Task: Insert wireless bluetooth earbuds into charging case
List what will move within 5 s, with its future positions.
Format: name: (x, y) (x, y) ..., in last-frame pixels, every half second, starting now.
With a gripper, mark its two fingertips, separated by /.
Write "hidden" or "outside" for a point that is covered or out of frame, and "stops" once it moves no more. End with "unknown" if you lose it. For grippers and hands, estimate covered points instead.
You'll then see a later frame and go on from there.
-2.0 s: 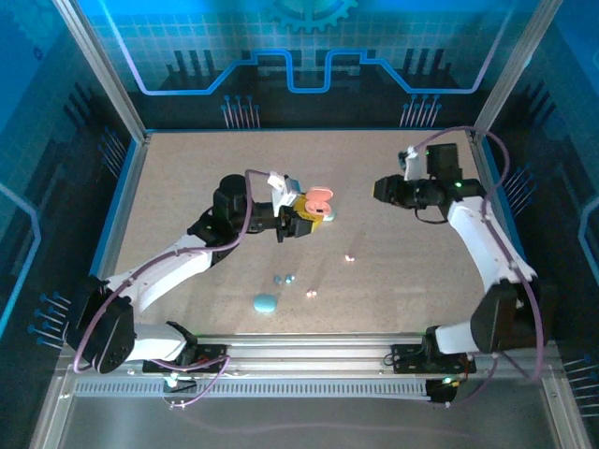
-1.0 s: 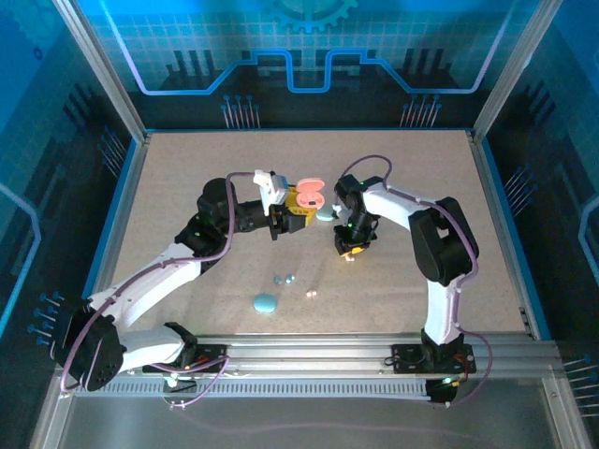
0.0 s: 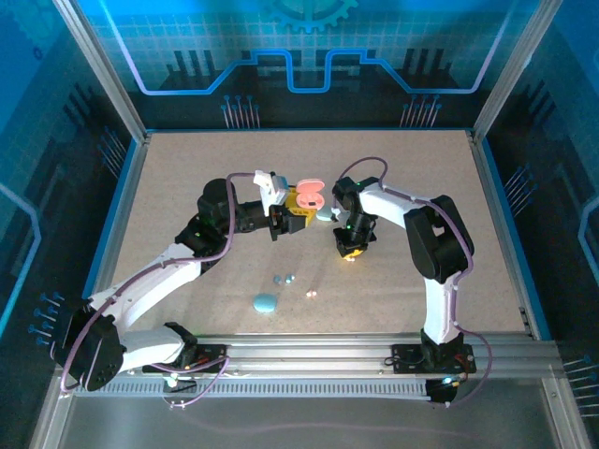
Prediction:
pink earbud: (349, 258) (341, 235) (333, 212) (328, 201) (323, 199) (319, 198) stops
robot's left gripper: (310, 194)/(315, 207) (305, 192)/(311, 203) (297, 189)/(304, 200) (301, 193)/(308, 203) (306, 194)/(312, 206) stops
robot's right gripper: (345, 257)/(351, 256) (336, 222)/(340, 224) (329, 205)/(330, 208) (329, 193)/(330, 195) (319, 195)/(320, 197) (317, 191)/(318, 193) (315, 191)/(317, 193) (315, 189)/(316, 191) (314, 192)/(316, 193) (314, 192)/(319, 193) (316, 192)/(322, 194)

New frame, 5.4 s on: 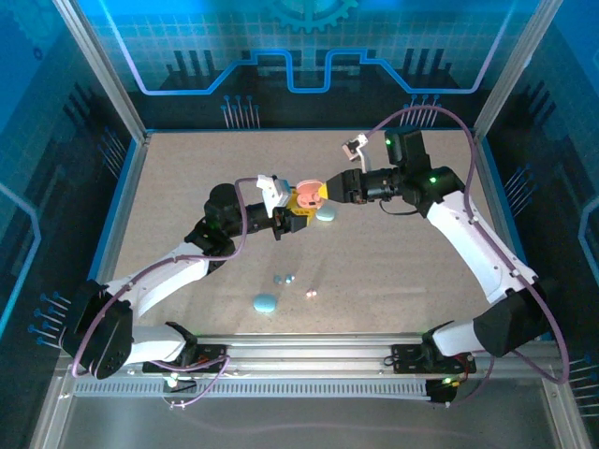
pink charging case: (310, 195) (310, 195) (311, 195) (299, 189) (289, 184) (278, 178) (267, 173) stops
pink earbud: (315, 199) (315, 199) (316, 200) (306, 194) (295, 187) (285, 181) (274, 175) (276, 175) stops
pink earbud: (312, 294) (312, 294) (312, 294) (312, 294) (312, 294) (312, 294) (312, 294) (322, 287) (332, 280) (339, 275) (332, 280)
robot's left gripper: (310, 194)/(316, 206) (310, 194)/(316, 206) (311, 195)/(316, 207) (300, 188)/(307, 199) (277, 172)/(287, 183) (263, 170)/(275, 180) (263, 171)/(275, 180) (264, 171)/(276, 181) (267, 172)/(278, 182) stops
robot's right gripper: (320, 192)/(325, 193) (319, 193)/(323, 194) (316, 194)/(321, 195) (347, 195)/(355, 196) (317, 264)/(326, 263) (303, 288)/(314, 283) (306, 294)/(314, 290) (308, 295)/(314, 292) (328, 278)/(334, 277) (335, 274)/(343, 272) (326, 280)/(335, 278)

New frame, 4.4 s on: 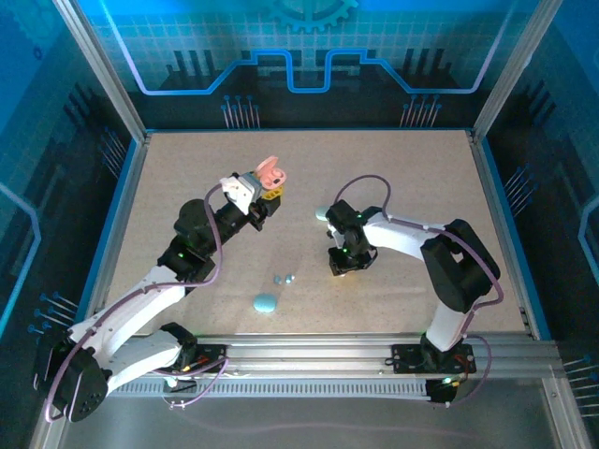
pink earbud: (341, 274) (333, 280) stops
robot's right gripper: (337, 272)/(345, 271) (328, 278)/(337, 276) (324, 281)/(333, 279) (321, 276)/(330, 273) (322, 281)/(330, 278) (323, 283)/(332, 279) (323, 283)/(332, 278) (326, 282)/(332, 279) (327, 281)/(335, 278) (327, 282)/(335, 279) (329, 286)/(337, 282)

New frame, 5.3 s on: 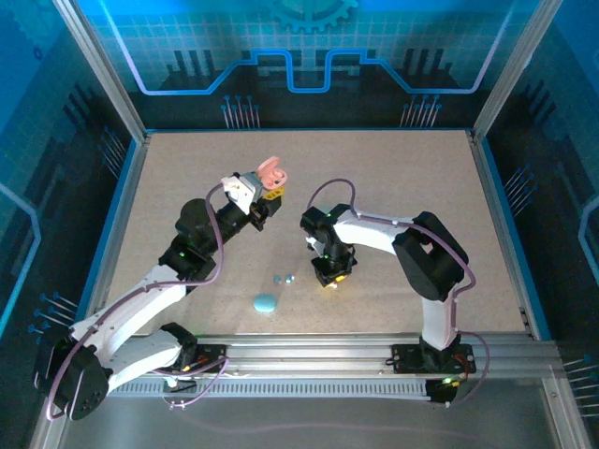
pink charging case: (271, 174) (271, 174) (271, 174) (272, 174) (272, 174) (272, 174) (284, 181) (299, 190) (312, 197) (318, 200) (319, 201)
pink earbud: (279, 177) (279, 177) (279, 177) (279, 177) (279, 177) (280, 177) (291, 184) (306, 192) (317, 199) hidden hidden
pink earbud: (333, 284) (333, 284) (333, 284) (334, 284) (334, 284) (335, 283) (332, 259) (329, 228) (324, 204) (316, 205) (316, 207)
robot's left gripper: (269, 173)/(280, 182) (269, 173)/(280, 182) (269, 173)/(280, 182) (269, 173)/(280, 182) (269, 173)/(280, 182) (269, 173)/(280, 182) (275, 176)/(286, 185) (296, 188)/(305, 198) (313, 195)/(320, 206) (320, 197)/(327, 208) (320, 197)/(328, 209)
robot's right gripper: (328, 284)/(336, 281) (328, 282)/(335, 280) (328, 283)/(336, 280) (330, 282)/(335, 281) (329, 284)/(338, 281) (331, 283)/(336, 281) (326, 228)/(329, 229) (325, 202)/(326, 204) (324, 196)/(325, 199) (313, 199)/(316, 201) (313, 200)/(317, 201)

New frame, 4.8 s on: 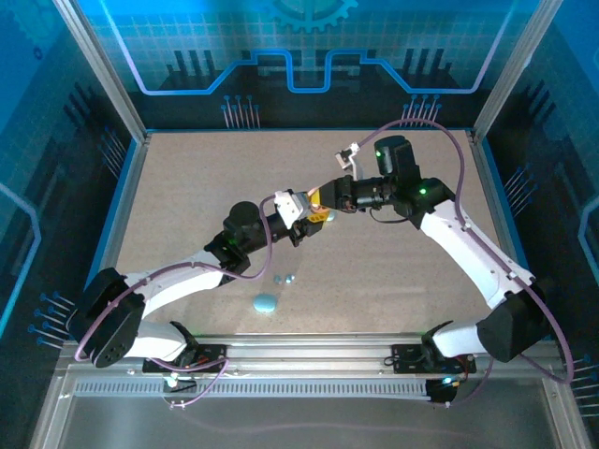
robot's right gripper: (313, 199)/(316, 201) (312, 201)/(317, 202) (313, 201)/(319, 202) (313, 201)/(320, 202) (314, 200)/(321, 201) (316, 201)/(323, 202) (316, 200)/(323, 200) (315, 194)/(323, 194) (313, 197)/(320, 197) (314, 197)/(323, 196) (344, 173)/(356, 175)

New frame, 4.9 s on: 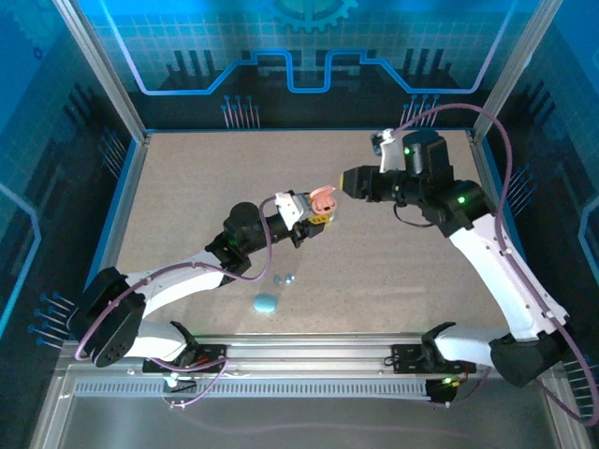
pink charging case: (323, 201) (328, 205) (326, 204) (327, 202) (330, 199) (336, 217) (343, 234) (343, 234) (345, 234) (346, 235) hidden
robot's left gripper: (323, 198)/(330, 210) (329, 200)/(335, 213) (327, 197)/(333, 210) (326, 195)/(331, 207) (322, 191)/(333, 212) (301, 179)/(321, 202) (279, 174)/(304, 191) (270, 174)/(301, 191) (268, 173)/(299, 189) (265, 173)/(297, 189) (236, 173)/(270, 177)
robot's right gripper: (341, 178)/(353, 179) (327, 180)/(338, 183) (329, 199)/(339, 204) (325, 201)/(328, 206) (333, 199)/(336, 203) (354, 209)/(358, 214) (342, 230)/(346, 234) (341, 229)/(350, 235) (345, 231)/(356, 238) (348, 228)/(365, 237) (320, 235)/(336, 229)

